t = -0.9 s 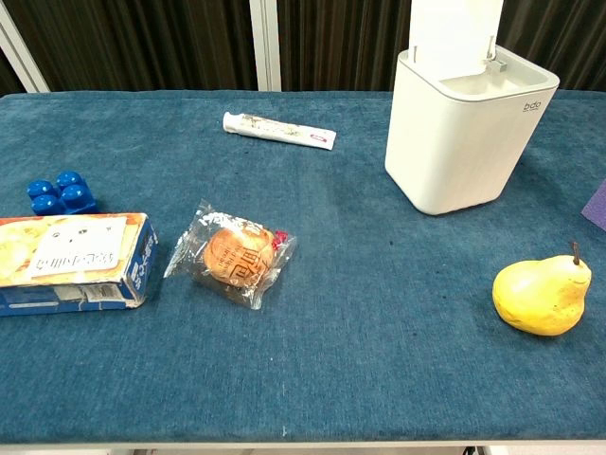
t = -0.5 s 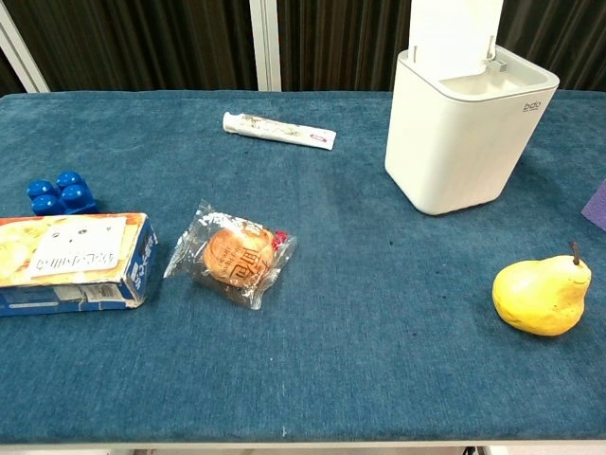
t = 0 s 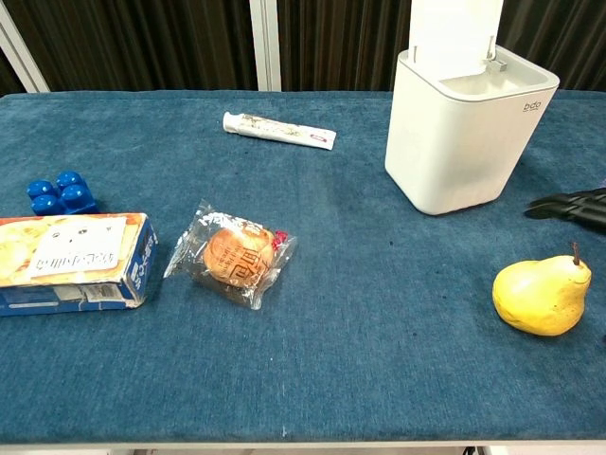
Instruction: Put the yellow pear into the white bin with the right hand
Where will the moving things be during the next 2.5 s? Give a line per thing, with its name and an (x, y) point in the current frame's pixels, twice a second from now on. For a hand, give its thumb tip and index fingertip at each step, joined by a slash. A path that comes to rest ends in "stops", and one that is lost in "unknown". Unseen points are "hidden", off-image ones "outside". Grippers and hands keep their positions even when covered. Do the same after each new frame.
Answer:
yellow pear: (542, 295) (551, 281) (565, 88) hidden hidden hidden
right hand: (604, 338)/(527, 206) (562, 318)/(522, 248) (573, 121)/(537, 73) (552, 64)/(551, 7) (527, 86)/(559, 11) outside

